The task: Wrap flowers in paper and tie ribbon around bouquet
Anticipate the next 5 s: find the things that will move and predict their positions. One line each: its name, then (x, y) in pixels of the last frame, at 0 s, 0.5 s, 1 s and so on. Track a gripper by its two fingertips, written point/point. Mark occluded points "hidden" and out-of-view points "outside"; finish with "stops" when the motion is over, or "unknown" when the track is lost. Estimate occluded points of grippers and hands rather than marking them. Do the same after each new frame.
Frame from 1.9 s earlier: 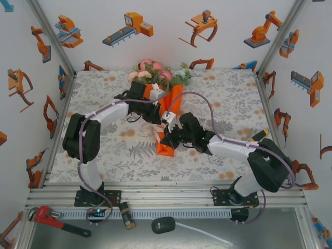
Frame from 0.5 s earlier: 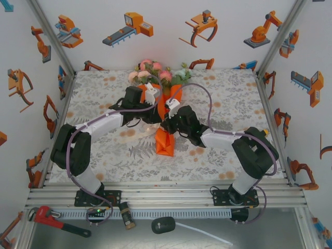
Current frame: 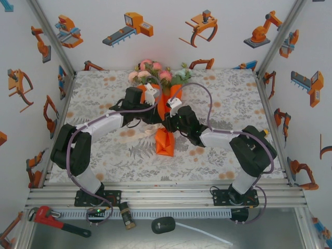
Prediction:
cream ribbon: (147, 132) (149, 131) (151, 130) (152, 130) (152, 131) (153, 130) (153, 130) (154, 130) stops
robot's left gripper: (164, 114)/(164, 114) (165, 117)/(165, 117) (161, 119)/(168, 120) (153, 107)/(159, 108) (157, 115)/(162, 116) (155, 111)/(161, 112) (163, 116)/(167, 117) (167, 115)/(167, 115) (167, 114)/(167, 114) (166, 113)/(166, 113) (162, 111)/(162, 111)
robot's right gripper: (162, 117)/(166, 115) (164, 113)/(169, 112) (165, 113)/(165, 113) (166, 118)/(166, 118) (169, 120)/(169, 120) (171, 121)/(171, 121) (170, 120)/(170, 120) (167, 125)/(171, 123) (171, 126)/(171, 126) (169, 114)/(169, 114) (170, 118)/(171, 117)

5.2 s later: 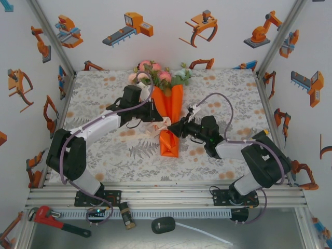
robot's left gripper: (162, 111)/(162, 111) (162, 112)/(162, 112) (156, 110)/(161, 111) (152, 104)/(158, 105) (162, 107)/(167, 111) (166, 119)/(168, 123) (168, 121)/(169, 123) (172, 117)/(172, 118) (173, 116)/(173, 117) (168, 117)/(169, 118) (166, 117)/(167, 119)
robot's right gripper: (171, 120)/(174, 118) (170, 114)/(174, 112) (170, 120)/(170, 120) (168, 138)/(168, 138) (169, 139)/(169, 139) (169, 137)/(169, 137) (169, 137)/(169, 137) (168, 125)/(168, 125) (170, 120)/(170, 120) (168, 131)/(168, 131) (168, 133)/(168, 133)

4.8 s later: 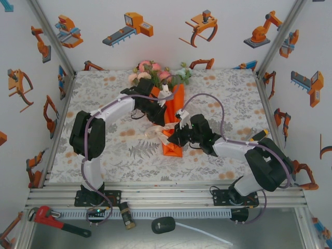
cream ribbon: (158, 132) (158, 132) (158, 132) (157, 132) (157, 131) (156, 130) (156, 129) (154, 129) (151, 129) (153, 126) (154, 126)
robot's left gripper: (168, 117)/(169, 119) (164, 121)/(166, 126) (167, 116)/(169, 121) (170, 121)/(170, 121) (174, 118)/(174, 118) (174, 116)/(174, 116) (172, 113)/(172, 113) (173, 114)/(173, 114) (169, 114)/(171, 116) (162, 96)/(166, 98) (167, 106)/(169, 108)
robot's right gripper: (168, 132)/(168, 132) (168, 133)/(168, 133) (168, 133)/(168, 133) (168, 133)/(168, 133) (168, 133)/(168, 133) (168, 119)/(168, 119) (168, 118)/(172, 116) (168, 118)/(170, 117) (169, 115)/(169, 115) stops

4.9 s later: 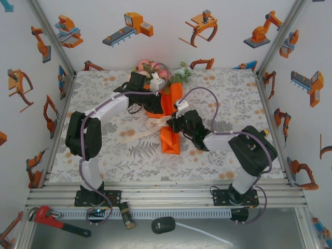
cream ribbon: (154, 126) (154, 126) (154, 128) (154, 129) (154, 129) (154, 129) (155, 129) (158, 129) (162, 129) stops
robot's left gripper: (165, 104)/(167, 106) (170, 112)/(172, 113) (170, 113)/(171, 115) (168, 113)/(170, 116) (165, 103)/(168, 105) (165, 110)/(168, 112) (168, 113)/(168, 113) (167, 109)/(167, 109) (168, 110)/(168, 110) (168, 109)/(168, 109) (160, 109)/(165, 112)
robot's right gripper: (169, 115)/(169, 115) (168, 116)/(169, 115) (169, 114)/(171, 113) (167, 113)/(167, 113) (166, 113)/(166, 113) (166, 113)/(166, 113) (167, 112)/(167, 112) (165, 126)/(169, 122) (169, 104)/(175, 101) (168, 112)/(170, 111) (170, 110)/(170, 110)

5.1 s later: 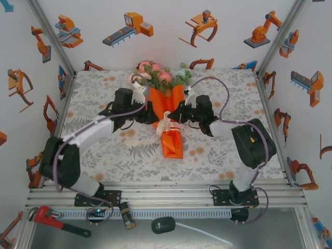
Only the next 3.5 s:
robot's left gripper: (153, 109)/(159, 112) (161, 123)/(167, 124) (147, 120)/(147, 120) (136, 128)/(136, 128) (132, 129)/(135, 128) (87, 119)/(106, 114) stops
robot's right gripper: (170, 109)/(170, 109) (172, 107)/(172, 107) (188, 111)/(188, 111) (205, 123)/(205, 123) (205, 123)/(208, 124) (230, 107)/(245, 113) (227, 118)/(244, 122) (225, 116)/(242, 119)

